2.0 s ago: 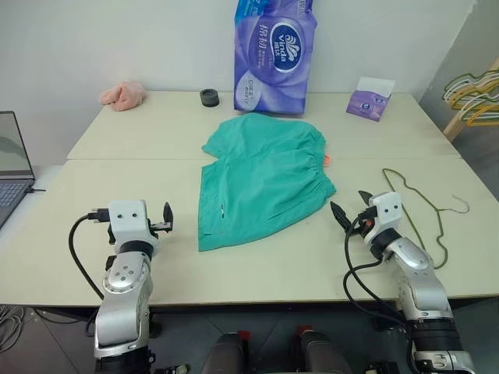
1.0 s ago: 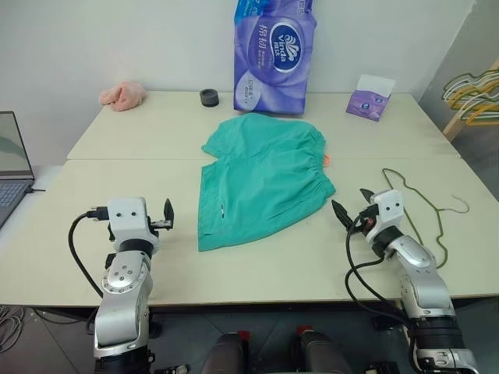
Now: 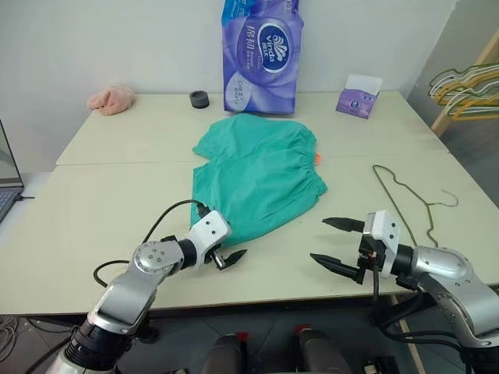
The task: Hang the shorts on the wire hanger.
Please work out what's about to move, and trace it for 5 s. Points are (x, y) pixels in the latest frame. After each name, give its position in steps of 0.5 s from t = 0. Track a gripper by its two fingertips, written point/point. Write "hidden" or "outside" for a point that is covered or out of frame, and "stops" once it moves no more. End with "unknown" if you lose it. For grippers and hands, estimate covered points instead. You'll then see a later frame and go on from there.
teal shorts: (254, 180) (250, 179) (250, 170) (245, 160) (240, 174) (242, 225) (249, 246) (254, 249) (252, 249) (244, 250) (244, 250)
green wire hanger: (413, 210) (409, 208) (409, 208) (406, 206) (406, 206) (406, 206) (406, 206) (406, 206) (403, 204) (395, 201) (395, 204)
left gripper: (218, 228)/(247, 250) (228, 237)/(236, 242) (214, 213)/(217, 217) (207, 188)/(211, 192) (202, 225)/(206, 228) (208, 303)/(213, 309) (208, 335)/(212, 340) (209, 312)/(206, 356) (240, 235)/(246, 274) (265, 182)/(277, 217) (264, 181)/(276, 217)
right gripper: (310, 254)/(322, 221) (310, 251)/(324, 217) (309, 216)/(318, 184) (290, 194)/(296, 171) (298, 190)/(299, 187) (317, 248)/(318, 245) (329, 278)/(330, 275) (331, 302)/(317, 266) (359, 256)/(364, 226) (402, 206)/(430, 199) (403, 205)/(413, 201)

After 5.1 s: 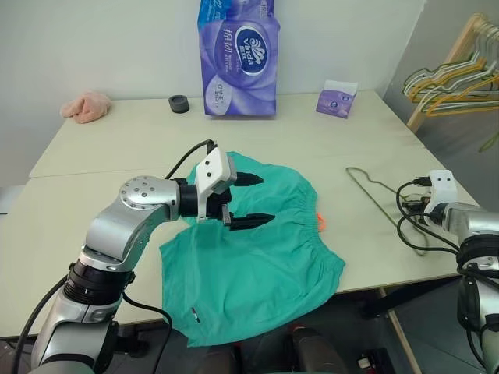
green wire hanger: (395, 205) (370, 190) (309, 169) (279, 175) (272, 172) (274, 178) (271, 188) (278, 199) (280, 199) (282, 201) (284, 201)
left gripper: (264, 181)/(275, 217) (239, 166)/(256, 193) (220, 162)/(237, 183) (232, 194)/(242, 218) (237, 209)/(241, 218) (237, 213)/(239, 217) (230, 217)/(232, 221) (230, 219)/(232, 224) stops
right gripper: (403, 204)/(409, 201) (377, 187)/(381, 183) (321, 151)/(323, 148) (288, 160)/(289, 156) (280, 159)/(281, 153) (289, 177)/(291, 161) (321, 207)/(329, 170) (304, 217)/(304, 201) (304, 222)/(305, 207) (307, 230)/(308, 210) (311, 230)/(312, 216)

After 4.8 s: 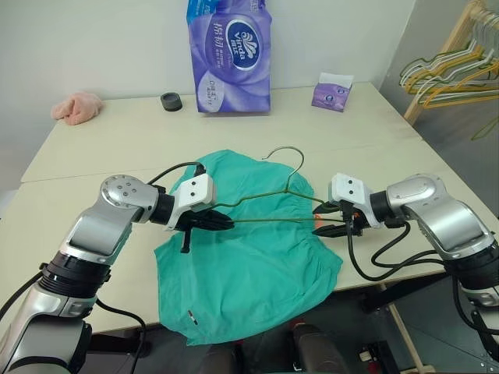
teal shorts: (242, 252) (242, 252) (242, 252) (242, 252) (239, 252) (237, 251) (237, 251) (236, 249) (236, 245) (234, 245) (231, 248)
green wire hanger: (285, 202) (284, 199) (285, 189) (355, 206) (375, 234) (355, 226) (343, 223) (319, 211) (298, 186) (285, 180) (275, 190)
left gripper: (233, 221)/(235, 225) (232, 219)/(234, 224) (233, 189)/(240, 206) (201, 195)/(212, 214) (216, 197)/(226, 226) (211, 195)/(222, 223) (205, 192)/(218, 218) (206, 191)/(219, 217) (204, 178)/(221, 203) (208, 152)/(222, 182) (228, 158)/(232, 194)
right gripper: (311, 232)/(312, 213) (311, 226)/(313, 221) (311, 226)/(313, 221) (363, 251)/(365, 247) (380, 283)/(382, 279) (367, 274)/(369, 271) (358, 271)/(360, 268) (331, 255)/(333, 252) (308, 229)/(310, 226) (304, 219)/(306, 216) (304, 220)/(306, 216)

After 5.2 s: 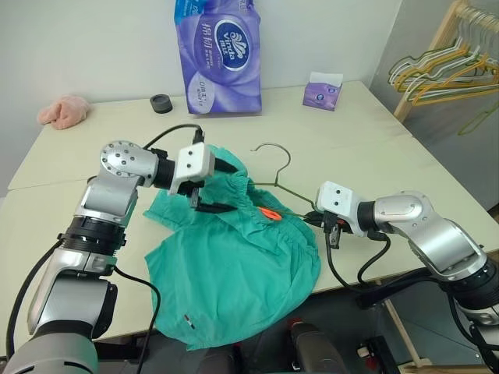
teal shorts: (229, 249) (230, 251) (231, 252) (233, 251) (231, 252) (233, 253) (247, 252) (250, 251) (251, 253) stops
green wire hanger: (271, 195) (271, 194) (271, 194) (269, 196) (269, 193) (269, 192) (259, 202) (256, 210) (258, 218) (264, 222) (269, 223)
left gripper: (239, 171)/(238, 208) (232, 190)/(233, 212) (229, 206)/(232, 209) (227, 210)/(231, 213) (228, 209)/(231, 212) (227, 210)/(230, 213) (214, 222)/(216, 224) (211, 226)/(214, 228) (214, 230)/(216, 233) (218, 234)/(220, 237) (223, 235)/(225, 238)
right gripper: (302, 220)/(304, 216) (303, 217)/(305, 212) (312, 220)/(314, 209) (335, 246)/(340, 216) (308, 262)/(323, 241) (304, 258)/(312, 251) (322, 242)/(326, 239) (318, 233)/(321, 230) (314, 235)/(318, 223) (311, 248)/(318, 223) (301, 247)/(306, 234)

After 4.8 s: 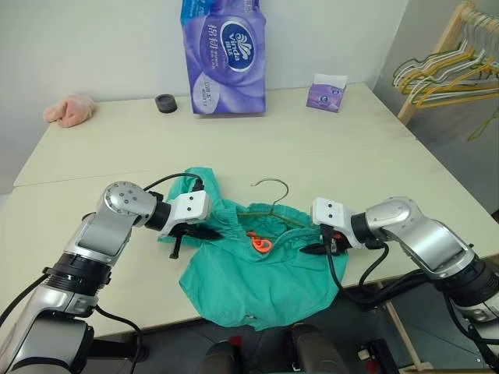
teal shorts: (253, 254) (257, 255) (278, 255) (343, 254) (414, 218) (474, 188) (477, 184) (478, 184) (479, 191) (474, 191) (480, 201)
green wire hanger: (267, 222) (273, 223) (304, 218) (383, 212) hidden hidden hidden hidden hidden hidden hidden
left gripper: (221, 235)/(223, 238) (220, 226)/(223, 235) (213, 188)/(216, 220) (255, 186)/(261, 219) (299, 177)/(303, 216) (336, 167)/(339, 213) (352, 159)/(354, 208) (365, 157)/(362, 207) (365, 153)/(362, 202) (342, 153)/(343, 198) (219, 149)/(250, 169)
right gripper: (299, 250)/(307, 227) (305, 245)/(308, 241) (328, 249)/(331, 245) (381, 258)/(384, 255) outside outside outside outside outside outside (324, 168)/(352, 150)

